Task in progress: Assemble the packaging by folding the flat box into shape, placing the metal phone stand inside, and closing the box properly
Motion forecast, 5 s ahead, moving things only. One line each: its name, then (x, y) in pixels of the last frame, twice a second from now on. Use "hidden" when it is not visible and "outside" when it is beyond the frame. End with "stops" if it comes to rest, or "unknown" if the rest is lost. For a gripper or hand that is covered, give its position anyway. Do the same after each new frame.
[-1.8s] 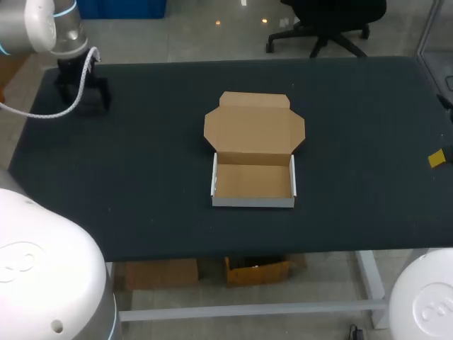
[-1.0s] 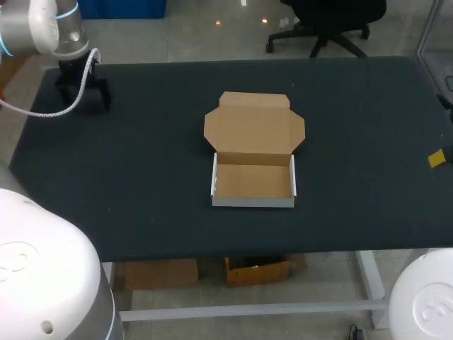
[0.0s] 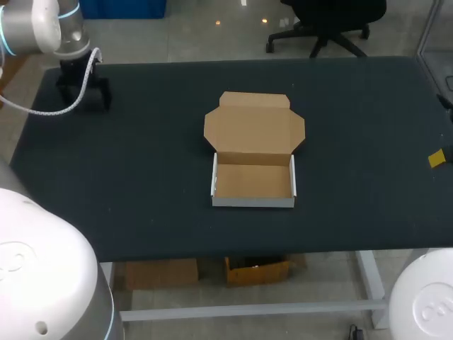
robot's left gripper: (89, 104) (89, 104) (90, 102) (89, 99) (87, 97) (88, 95) stops

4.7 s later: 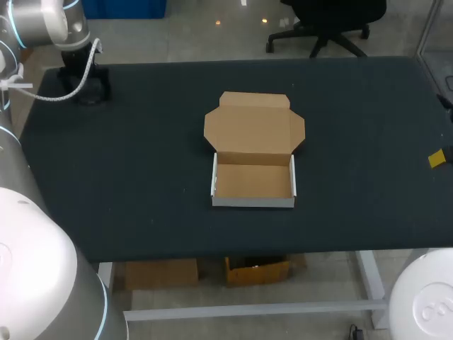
black metal phone stand: (89, 95) (89, 95) (90, 95) (90, 95) (92, 96) (93, 97) (94, 98) (99, 96) (106, 95) (113, 94) (120, 92)
robot's left gripper: (90, 95) (91, 95) (91, 95) (90, 95) (91, 92) (92, 91) (94, 92) (98, 91) (106, 89) (112, 89) (120, 87)
robot's right gripper: (450, 162) (450, 162) (450, 162) (450, 162) (450, 162) (450, 162) (450, 162) (447, 157) (447, 158) (447, 160) (436, 157)

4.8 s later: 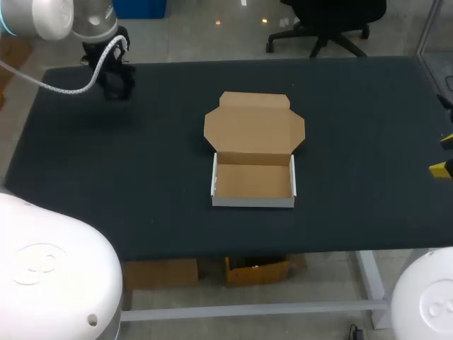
black metal phone stand: (117, 91) (125, 94) (132, 95) (138, 95) (147, 99) (163, 109) (178, 119) (189, 125) (201, 132) (215, 141) (228, 149)
robot's left gripper: (117, 87) (127, 90) (134, 91) (139, 91) (146, 93) (167, 105) (178, 113) (188, 119) (199, 126) (213, 135) (225, 144)
robot's right gripper: (444, 155) (431, 159) (432, 161) (432, 161) (432, 161) (432, 162) (430, 165) (418, 152) (415, 149) stops

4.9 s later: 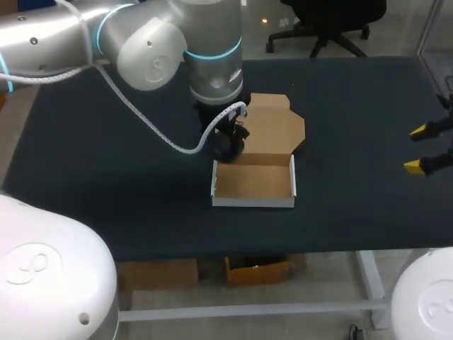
black metal phone stand: (226, 147) (239, 158) (251, 169) (255, 174) (258, 177) (260, 180) (259, 181) (258, 181) stops
robot's left gripper: (223, 142) (237, 151) (249, 165) (253, 169) (258, 174) (258, 177) (257, 178) (256, 177) (254, 172) (252, 167) (252, 167)

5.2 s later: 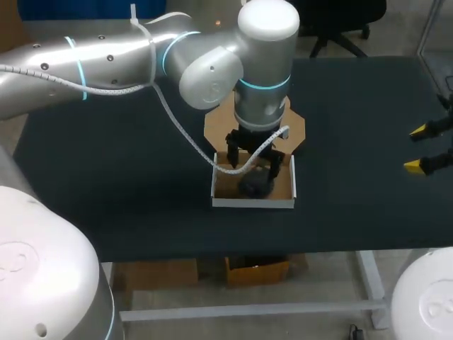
black metal phone stand: (256, 183) (256, 183) (256, 183) (256, 183) (256, 183) (256, 183) (257, 191) (257, 198) stops
cardboard mailer box: (254, 150) (254, 150) (254, 150) (254, 150) (254, 150) (254, 150) (254, 157) (254, 164) stops
robot's left gripper: (252, 167) (254, 167) (254, 173) (253, 178) (255, 185) (256, 195) (258, 206) (259, 214) (260, 205) (253, 187) (232, 169)

